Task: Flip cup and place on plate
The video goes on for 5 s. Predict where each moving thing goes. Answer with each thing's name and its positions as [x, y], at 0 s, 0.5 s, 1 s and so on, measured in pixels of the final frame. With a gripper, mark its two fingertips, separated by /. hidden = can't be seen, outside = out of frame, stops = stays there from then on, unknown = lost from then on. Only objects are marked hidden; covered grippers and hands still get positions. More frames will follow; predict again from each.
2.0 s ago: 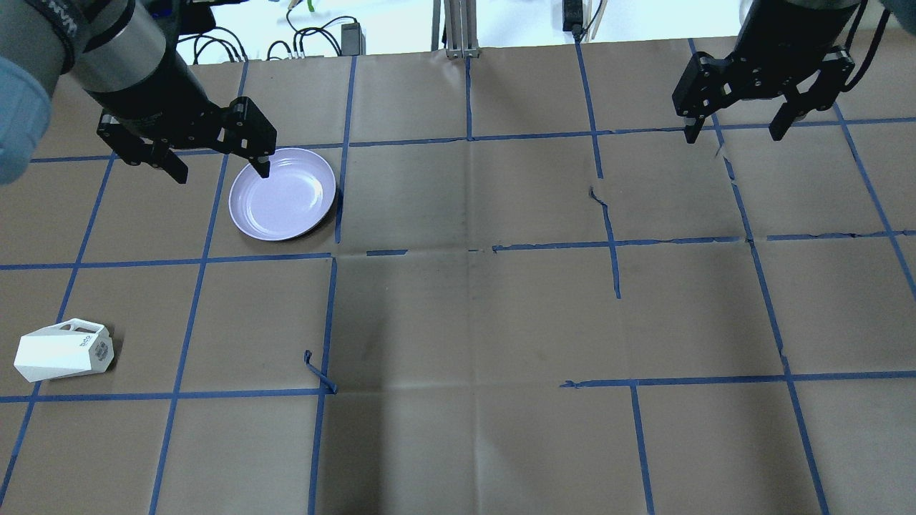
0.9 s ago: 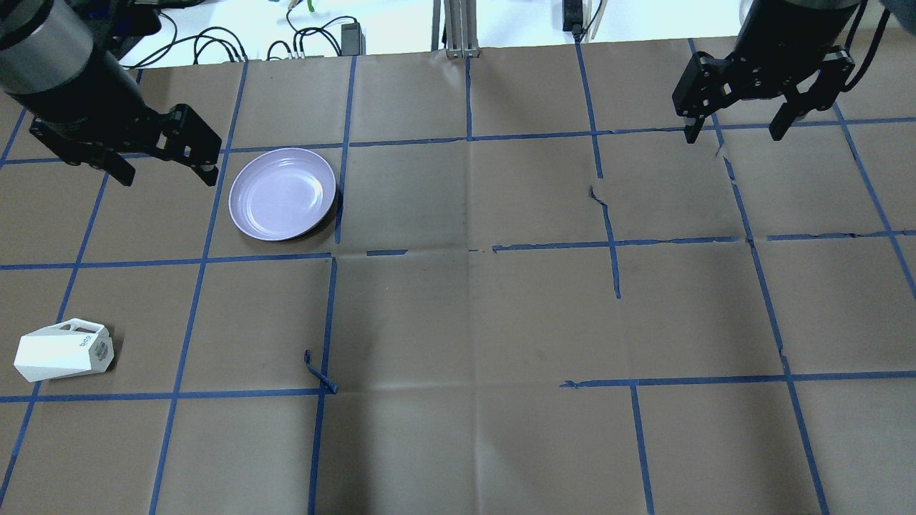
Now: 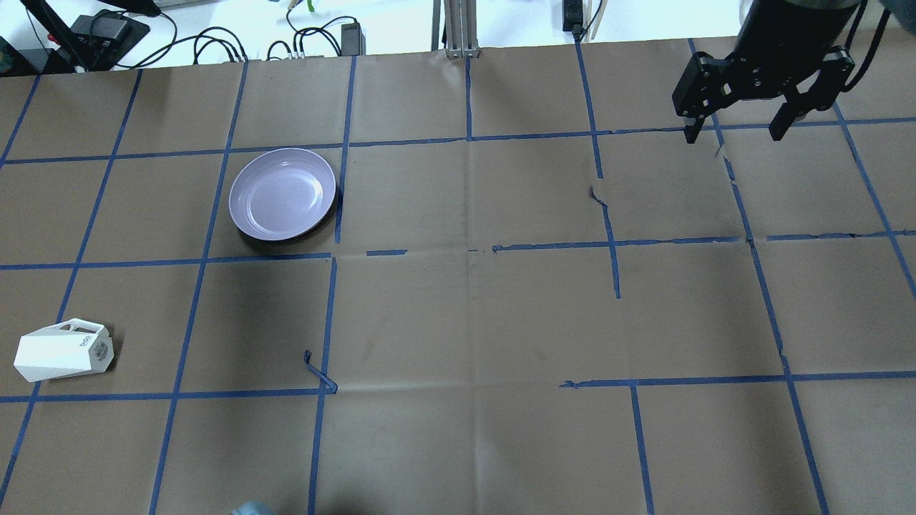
white faceted cup: [64, 351] [64, 351] [64, 351] [64, 351] [64, 351] [64, 351] [64, 351] [63, 348] [52, 335] [56, 294] [88, 241]
robot's left gripper: outside outside outside outside outside [20, 347]/[25, 344] [47, 347]/[45, 341] [62, 345]/[57, 342] [55, 334]/[54, 334] [50, 293]/[50, 292] [93, 238]/[95, 237]

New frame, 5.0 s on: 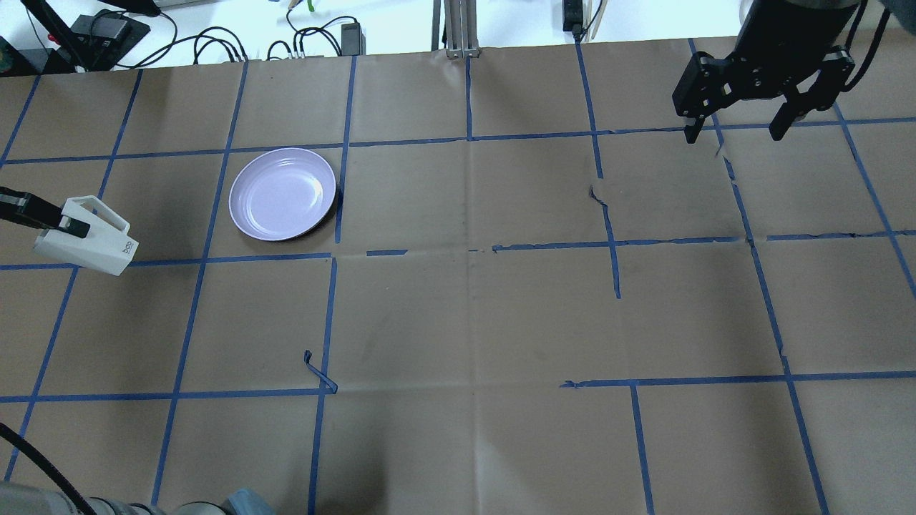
white faceted cup: [89, 239] [147, 199] [191, 185] [246, 188] [265, 192] stops
robot's left gripper: [95, 236]/[97, 236] [164, 196]/[168, 196] [247, 170]/[251, 171] [283, 180]/[287, 182] [292, 189]/[297, 190] [289, 190]/[305, 195] [261, 171]/[310, 186] [239, 167]/[299, 174] [211, 168]/[281, 168] [197, 168]/[271, 168] [190, 165]/[265, 165]

